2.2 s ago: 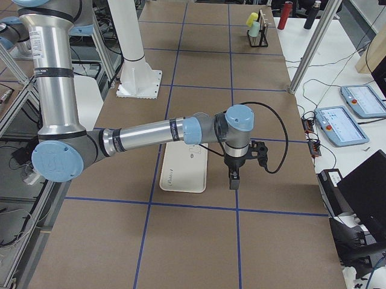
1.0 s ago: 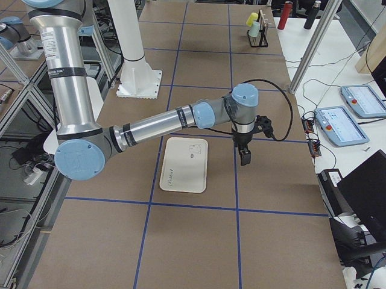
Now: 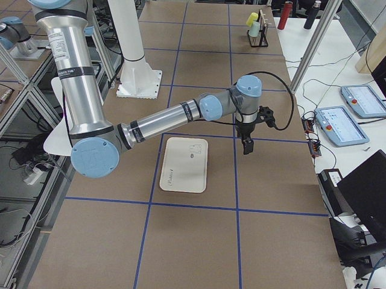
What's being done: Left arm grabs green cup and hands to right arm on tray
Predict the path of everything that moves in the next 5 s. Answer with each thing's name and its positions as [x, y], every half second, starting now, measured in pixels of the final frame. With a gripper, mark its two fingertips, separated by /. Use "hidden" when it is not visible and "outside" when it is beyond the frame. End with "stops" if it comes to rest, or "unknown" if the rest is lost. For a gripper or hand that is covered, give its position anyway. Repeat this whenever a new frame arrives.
robot's left gripper: outside/[250, 1] [261, 9]/[261, 14] [262, 17]/[263, 25] [261, 20]/[261, 28] [260, 20]/[260, 27] [257, 21]/[256, 29] stops

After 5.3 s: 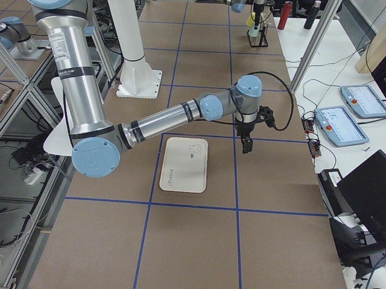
light green cup: [255, 29] [255, 29] [255, 29] [255, 29] [255, 29] [255, 29] [255, 29] [255, 28] [257, 25] [259, 22] [259, 19]
robot's left gripper: [255, 23]/[255, 30] [255, 24]/[254, 31] [254, 25]/[254, 31] [254, 25]/[254, 31] [254, 25]/[254, 31] [255, 25]/[254, 31] [255, 24]/[254, 30] [255, 25]/[255, 30] [256, 23]/[256, 28] [259, 18]/[258, 22] [261, 8]/[261, 12]

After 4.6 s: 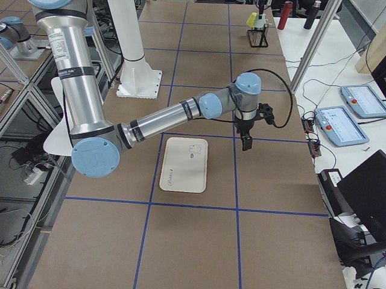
light green cup: [259, 22] [259, 17] [259, 13] [257, 12] [253, 14] [244, 14] [231, 14] [217, 15] [212, 15] [206, 17] [202, 23]
robot's left gripper: [259, 16]/[259, 20] [262, 6]/[262, 9] [260, 4]/[261, 8] [257, 9]/[259, 11] [252, 13]/[255, 12] [241, 14]/[245, 11] [229, 15]/[233, 9] [214, 16]/[218, 9] [207, 16]/[211, 8] [204, 21]/[209, 12] [199, 27]/[204, 19]
robot's right gripper: [239, 134]/[245, 149] [239, 133]/[245, 149] [242, 120]/[246, 136] [245, 100]/[246, 117] [243, 85]/[242, 103] [239, 70]/[237, 88] [231, 54]/[228, 73] [220, 42]/[218, 61] [208, 29]/[205, 46] [200, 25]/[197, 39] [198, 24]/[194, 38]

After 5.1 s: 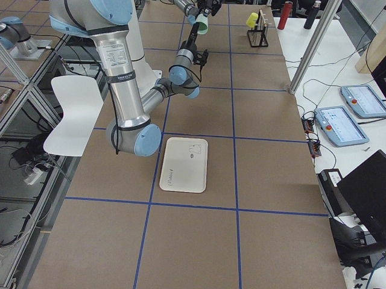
robot's right gripper: [198, 24]/[194, 38] [200, 17]/[196, 31] [202, 15]/[197, 28] [202, 14]/[197, 28] [202, 14]/[198, 27] [201, 14]/[197, 27] [201, 15]/[197, 26] [200, 17]/[198, 24] [199, 18]/[198, 24] [199, 18]/[198, 24] [198, 22]/[197, 23]

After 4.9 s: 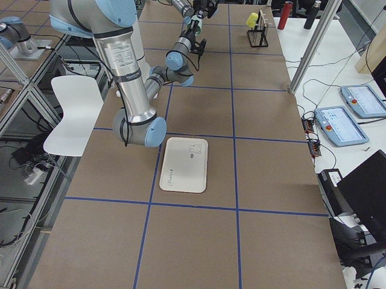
light green cup: [196, 25] hidden hidden hidden hidden [235, 104] [229, 116] [223, 128] [217, 135] [212, 140] [204, 144]
robot's left gripper: [193, 28]/[198, 21] [193, 30]/[198, 18] [194, 30]/[198, 18] [197, 33]/[200, 22] [210, 34]/[210, 25] [221, 25]/[219, 21] [227, 13]/[224, 15] [225, 6]/[220, 11] outside/[216, 5] outside outside
robot's right gripper: [198, 21]/[197, 23] [198, 23]/[197, 23] [202, 29]/[201, 30] [218, 49]/[218, 50] [232, 74]/[232, 74] [239, 104]/[239, 105] [237, 125]/[237, 125] [225, 125]/[225, 126] [216, 129]/[216, 130] [212, 133]/[212, 133] [205, 138]/[205, 138]

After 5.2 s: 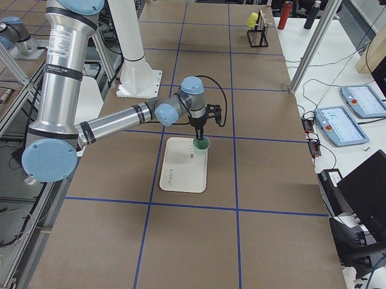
light green cup: [201, 146] [193, 150] [185, 155] [184, 156] [183, 155] [183, 155] [183, 155] hidden hidden hidden hidden
robot's right gripper: [201, 139]/[201, 139] [193, 142]/[193, 142] [185, 148]/[185, 149] [184, 148]/[184, 149] [185, 143]/[185, 150] [190, 137]/[190, 151] [204, 137]/[206, 151] [212, 152]/[218, 168] [204, 184]/[208, 205] [201, 190]/[203, 212] [203, 189]/[205, 211]

